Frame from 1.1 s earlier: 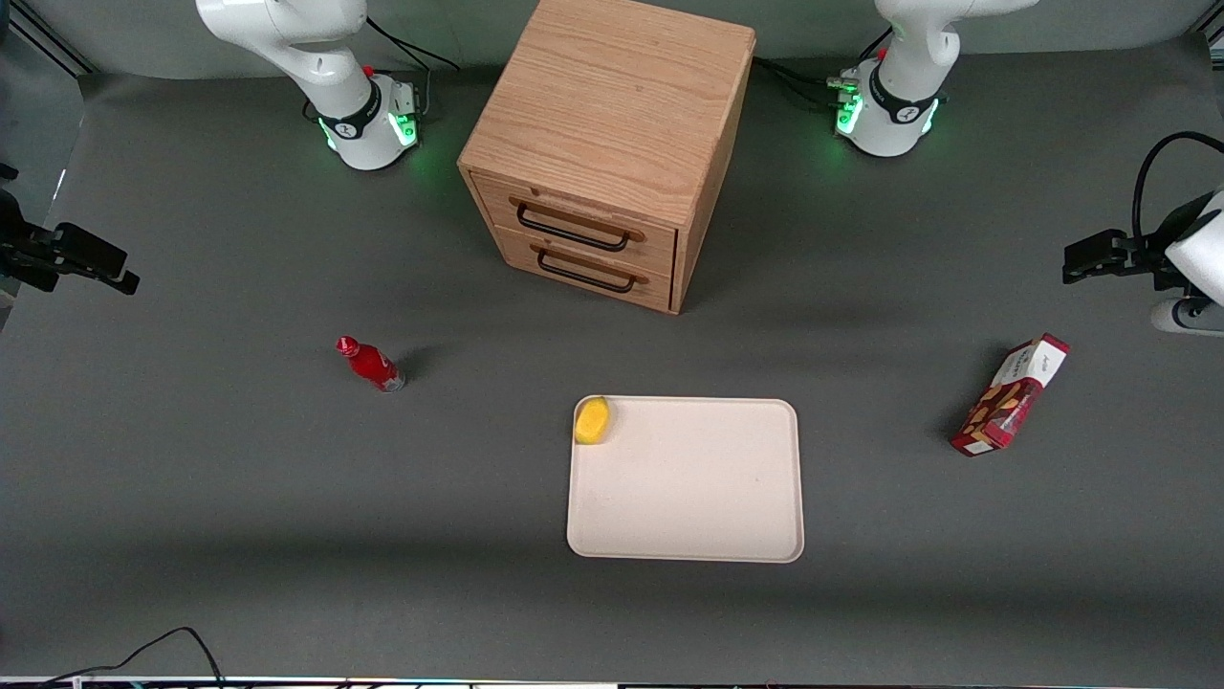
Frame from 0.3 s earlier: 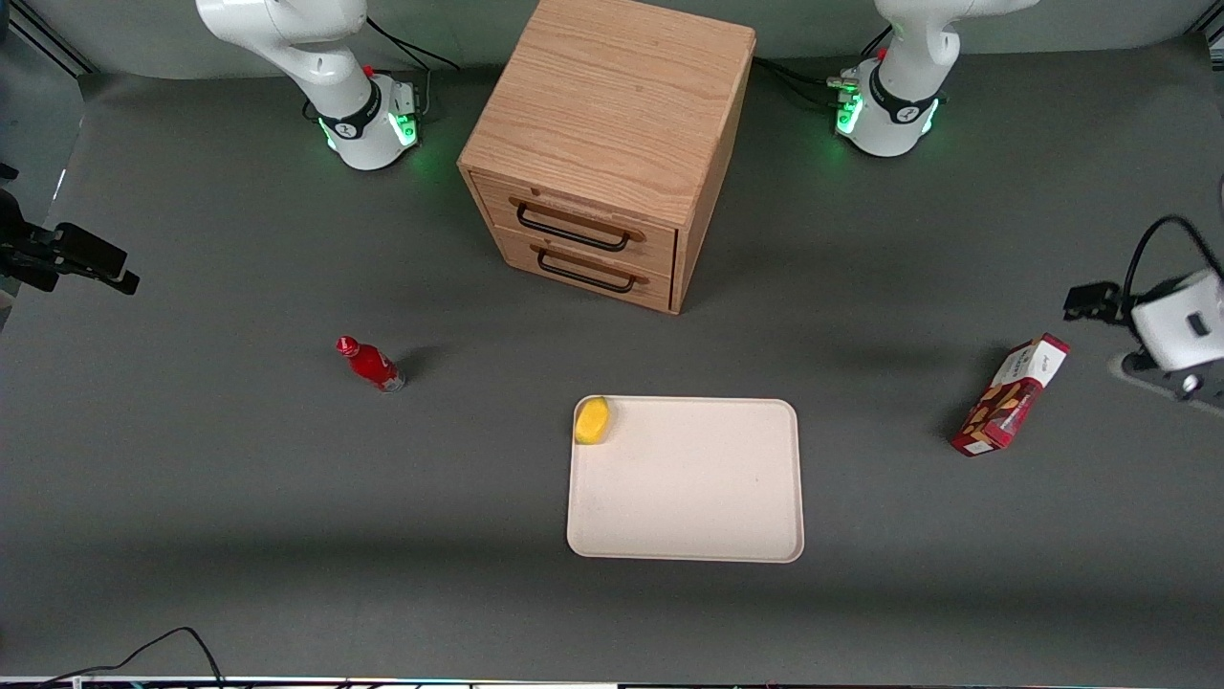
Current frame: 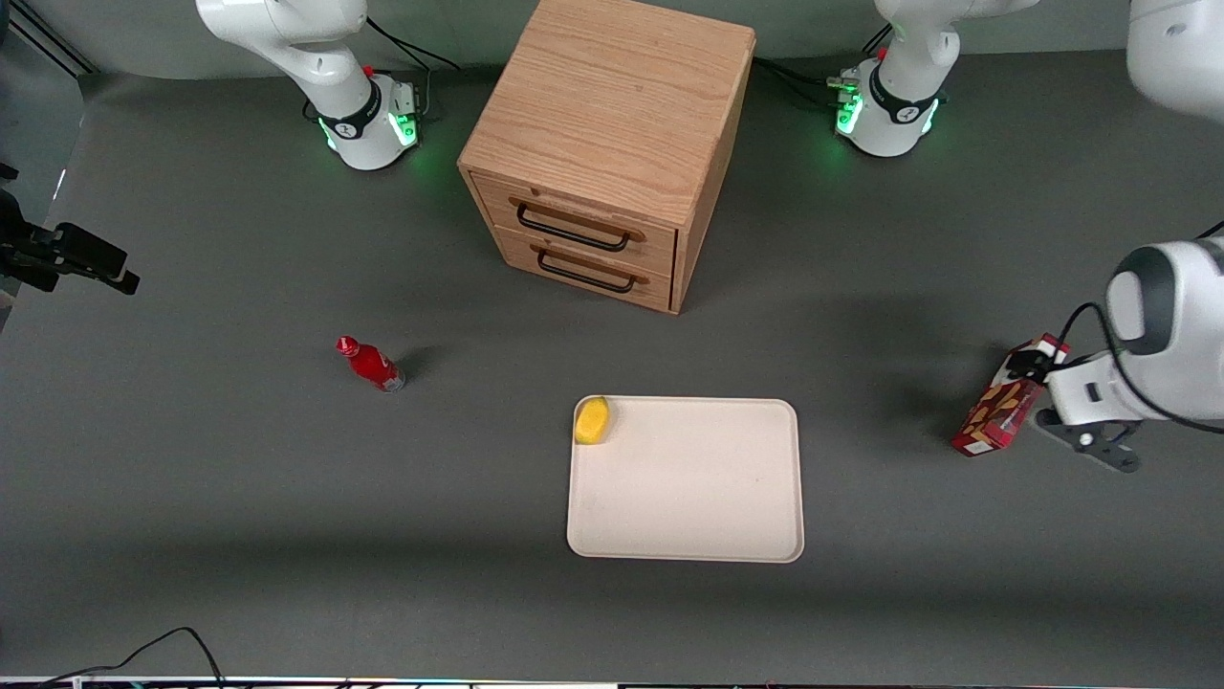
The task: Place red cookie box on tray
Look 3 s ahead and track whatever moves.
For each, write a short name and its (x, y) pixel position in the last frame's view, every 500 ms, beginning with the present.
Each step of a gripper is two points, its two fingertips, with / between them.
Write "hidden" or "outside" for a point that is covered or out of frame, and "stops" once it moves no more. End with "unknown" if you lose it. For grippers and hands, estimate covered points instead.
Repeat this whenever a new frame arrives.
red cookie box: (1010, 396) (1011, 398) (963, 386) (898, 370) (807, 408) (784, 448) (784, 450)
right gripper: (1029, 404)/(1084, 434) (996, 403)/(1033, 423) (952, 398)/(988, 408) (892, 390)/(933, 390) (795, 429)/(831, 425) (779, 467)/(813, 465) (838, 455)/(903, 454)

